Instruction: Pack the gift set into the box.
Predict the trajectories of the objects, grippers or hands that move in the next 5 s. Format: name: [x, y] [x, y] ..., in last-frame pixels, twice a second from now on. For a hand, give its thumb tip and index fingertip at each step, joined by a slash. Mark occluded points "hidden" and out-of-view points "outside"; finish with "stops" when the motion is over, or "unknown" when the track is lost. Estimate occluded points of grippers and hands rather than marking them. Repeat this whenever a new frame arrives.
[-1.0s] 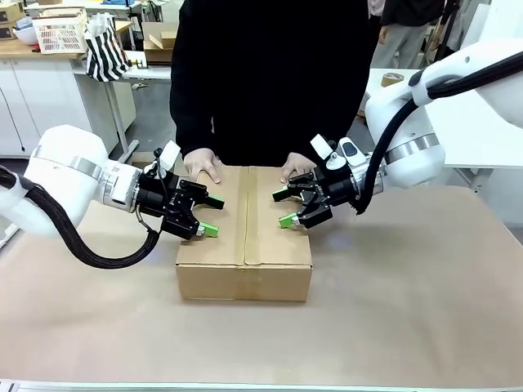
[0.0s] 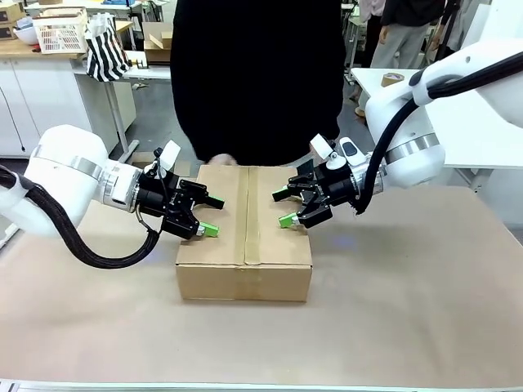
brown packing tape roll: [393, 81] [393, 81] [406, 70] [379, 71] [320, 85] [280, 106] [253, 131] [249, 151] [248, 167] [252, 171] [251, 155]
hand on the left: [235, 164]/[230, 171] outside outside outside [295, 74]/[306, 69] [279, 87]/[289, 82] [253, 107]/[262, 102] [249, 221]/[255, 232] [254, 271]/[258, 289] [247, 282]/[249, 299] [250, 185]/[252, 200]
hand on the right: outside [369, 100]/[379, 102] [397, 70]/[406, 64] [373, 69]/[377, 64] [323, 75]/[321, 78] [285, 86]/[286, 97] [256, 100]/[263, 119] [247, 134]/[261, 151] [245, 156]/[261, 171] [247, 161]/[263, 175] [248, 140]/[261, 157]

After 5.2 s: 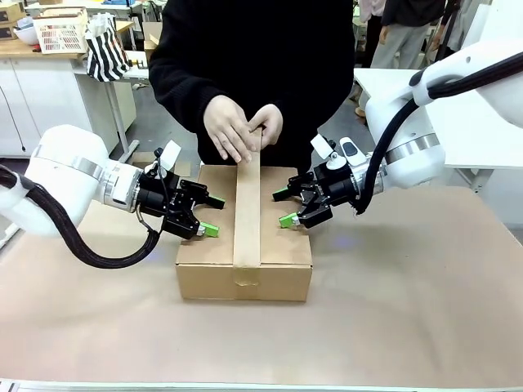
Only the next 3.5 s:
hand on the left: [252, 136]/[255, 150] [252, 132]/[259, 149] [253, 153]/[258, 166] [254, 150]/[260, 160] [255, 147]/[263, 153] [257, 145]/[265, 147] outside outside
hand on the right: [248, 129]/[260, 147] [250, 122]/[259, 136] [251, 144]/[259, 155] outside outside outside outside outside

